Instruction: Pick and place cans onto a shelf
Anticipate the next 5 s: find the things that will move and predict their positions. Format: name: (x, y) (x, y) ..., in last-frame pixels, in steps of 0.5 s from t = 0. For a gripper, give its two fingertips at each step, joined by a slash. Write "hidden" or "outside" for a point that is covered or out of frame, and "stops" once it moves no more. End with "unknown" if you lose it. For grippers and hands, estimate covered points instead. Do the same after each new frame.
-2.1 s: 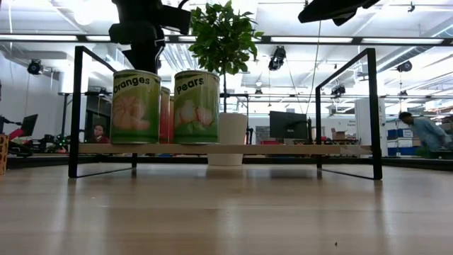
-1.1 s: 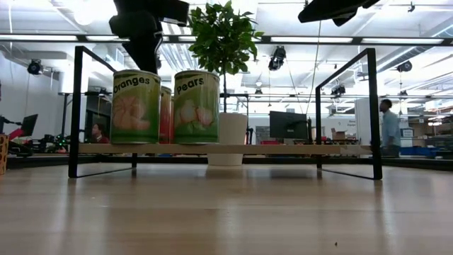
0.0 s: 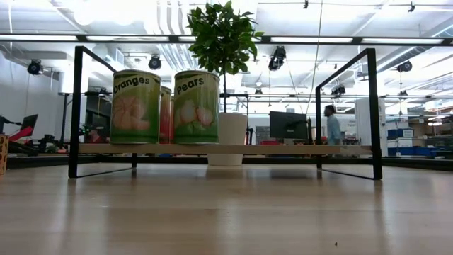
red corn can: hidden hidden hidden hidden hidden hidden (322, 16) (277, 38) (248, 92) (239, 105) (232, 115)
robot's right gripper: outside outside outside outside outside outside outside (280, 12)/(285, 33) (250, 74)/(255, 78) (235, 91)/(238, 95) (232, 95)/(235, 98)

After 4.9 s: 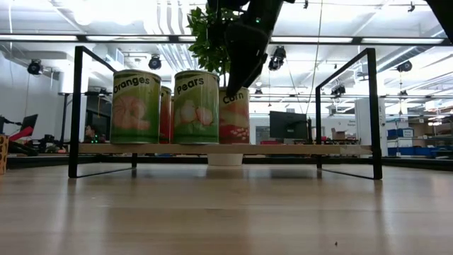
red corn can: (231, 115) (232, 115) (232, 115) (222, 115) (209, 115) hidden hidden hidden hidden hidden hidden
robot's right gripper: (232, 95)/(235, 98) (235, 71)/(238, 78) (262, 92)/(261, 93) (243, 107)/(243, 107) (228, 101)/(228, 101) (226, 100)/(226, 100) (221, 98)/(221, 98) (228, 82)/(228, 82) (235, 86)/(235, 86) (225, 90)/(225, 90) (225, 86)/(225, 86)

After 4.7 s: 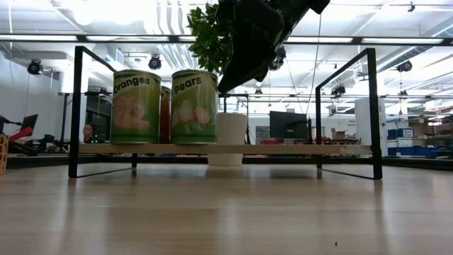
robot's right gripper: (223, 88)/(223, 89) (231, 63)/(231, 63) outside (348, 14)/(348, 15) outside outside outside outside outside stops

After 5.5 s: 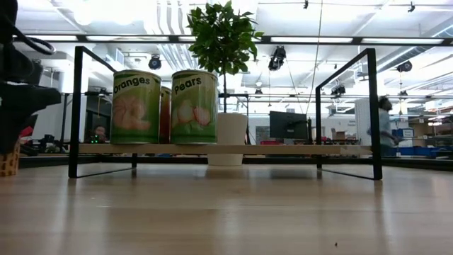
spicy black beans can: (3, 154) (5, 142) (7, 129) (8, 117) (31, 40) hidden hidden (235, 16) (266, 25) (277, 63) (279, 94)
robot's left gripper: outside outside outside/(5, 163) outside/(8, 124) outside/(40, 42) outside outside (210, 14)/outside (246, 27)/(281, 8) (258, 65)/(293, 55) (259, 96)/(295, 91)

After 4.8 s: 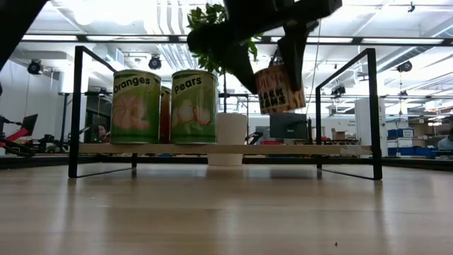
spicy black beans can: (280, 89) (279, 101) (279, 111) (280, 118) (281, 123) stops
robot's left gripper: (259, 87)/(295, 81) (258, 107)/(294, 105) (258, 109)/(293, 108) (259, 109)/(294, 108) (258, 109)/(297, 108) (269, 87)/(308, 81) outside outside outside outside outside
robot's right gripper: outside outside outside outside outside outside outside outside outside (298, 4)/(297, 5) (275, 59)/(275, 59)

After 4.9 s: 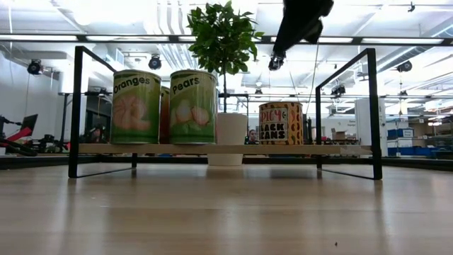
spicy black beans can: (281, 123) (281, 123) (281, 123) (279, 123) (270, 124) stops
robot's right gripper: (277, 51)/(277, 51) (277, 95)/(277, 95) (276, 103)/(276, 103) (269, 109)/(269, 109) (257, 102)/(257, 102) (261, 102)/(260, 103) (263, 102)/(263, 102) (267, 79)/(267, 79) (278, 95)/(278, 95) (279, 101)/(278, 101) (275, 104)/(275, 104)

